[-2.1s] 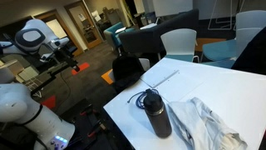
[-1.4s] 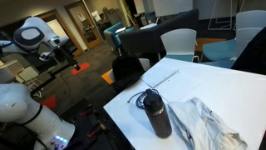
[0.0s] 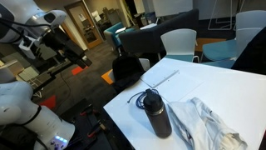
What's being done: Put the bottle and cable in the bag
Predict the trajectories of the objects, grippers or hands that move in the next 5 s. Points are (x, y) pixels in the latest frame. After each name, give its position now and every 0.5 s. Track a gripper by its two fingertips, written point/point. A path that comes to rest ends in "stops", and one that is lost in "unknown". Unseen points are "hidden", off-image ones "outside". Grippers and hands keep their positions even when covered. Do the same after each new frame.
gripper: (91, 64)/(85, 67) (106, 62)/(94, 68) (142, 59)/(121, 72) (142, 62)/(121, 73) (154, 72)/(133, 81) (160, 83)/(139, 91) (161, 88)/(139, 95) (162, 90)/(140, 97) (162, 90)/(140, 97) (163, 91)/(141, 98) (160, 95)/(148, 99)

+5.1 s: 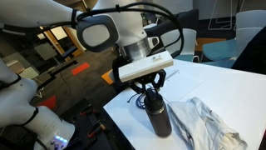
dark water bottle: (158, 114) (153, 108) (147, 101) (139, 80) (132, 71) (128, 65) (126, 59) (127, 54) (128, 56) (130, 59) (132, 60)
gripper: (158, 96)/(150, 99) (155, 96)/(149, 98) (145, 83)/(140, 84) (132, 59)/(128, 61) (124, 53)/(121, 55) (124, 51)/(120, 54) (119, 43)/(116, 45) (122, 42)/(119, 44) (124, 45)/(122, 47) (127, 47)/(124, 49) (129, 49)/(127, 51)

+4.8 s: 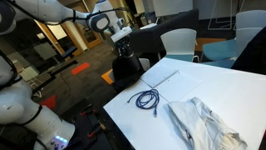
dark water bottle: (131, 60) (133, 62) (133, 64) (132, 65) (133, 65) (134, 66) (134, 68) hidden hidden hidden hidden
gripper: (128, 48)/(126, 50) (130, 51)/(127, 52) (131, 53)/(128, 54) (131, 55)/(128, 56) (131, 55)/(129, 56) (133, 56)/(131, 57) (131, 58)/(130, 59) (132, 63)/(130, 64) (134, 62)/(130, 64) (129, 49)/(122, 55) (128, 43)/(118, 48)

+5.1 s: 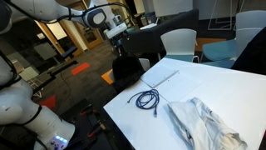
gripper: (128, 42)/(119, 48) (139, 47)/(127, 52) (144, 58)/(132, 61) (147, 69)/(135, 70) (153, 77)/(141, 79) (155, 86)/(143, 87) (157, 87)/(145, 89) (158, 91)/(146, 92) (159, 93)/(147, 94) stops

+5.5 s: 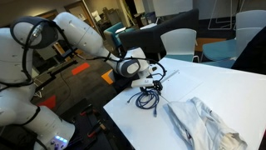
coiled blue cable: (147, 100) (147, 98) (147, 96) (147, 95) (145, 86) (141, 75) (135, 66) (130, 63) (130, 64) (131, 64) (131, 66)
gripper: (160, 94)/(149, 95) (160, 95)/(153, 96) (159, 96)/(157, 96) (159, 94)/(157, 94) (158, 82)/(156, 82) (152, 68)/(151, 69) (143, 56)/(142, 57) (135, 54)/(134, 55) (136, 55)/(135, 57) (136, 54)/(135, 56) (131, 57)/(131, 58)

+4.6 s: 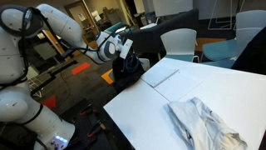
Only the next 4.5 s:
coiled blue cable: (131, 64) (132, 66) (132, 68) (131, 70) stops
gripper: (135, 54)/(134, 56) (131, 57)/(130, 58) (132, 60)/(132, 62) (133, 60)/(132, 65) (129, 58)/(127, 66) (129, 55)/(125, 64) (134, 63)/(127, 70) (138, 71)/(129, 77) (143, 75)/(133, 80) (153, 82)/(142, 87)

